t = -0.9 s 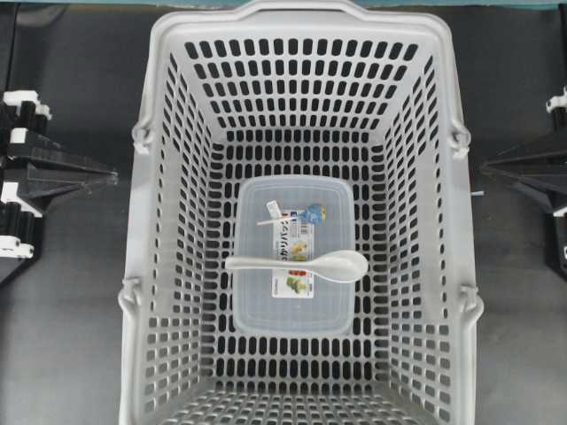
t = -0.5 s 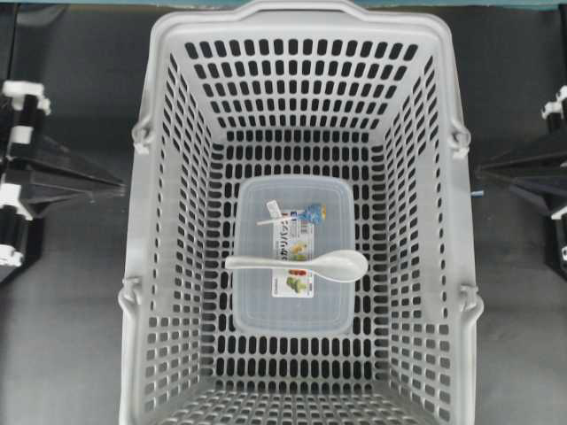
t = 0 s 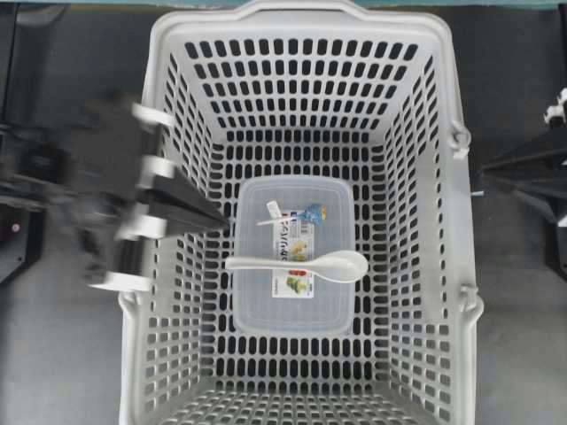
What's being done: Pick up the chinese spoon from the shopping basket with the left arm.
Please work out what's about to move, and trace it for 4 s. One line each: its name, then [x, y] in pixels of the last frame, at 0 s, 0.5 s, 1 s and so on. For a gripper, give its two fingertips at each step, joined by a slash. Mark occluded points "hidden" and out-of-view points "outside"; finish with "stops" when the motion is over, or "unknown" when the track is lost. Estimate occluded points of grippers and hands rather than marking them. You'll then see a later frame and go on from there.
white chinese spoon: [303, 265] [303, 265] hidden hidden hidden hidden [302, 233] stops
robot's left gripper: [233, 221]/[232, 227] [286, 242]/[281, 269] [307, 245]/[298, 307] [301, 249]/[297, 308] [300, 263]/[299, 276] [311, 245]/[311, 259] [305, 222]/[305, 239] stops
robot's right gripper: [504, 179]/[501, 153] [508, 201]/[500, 133] stops

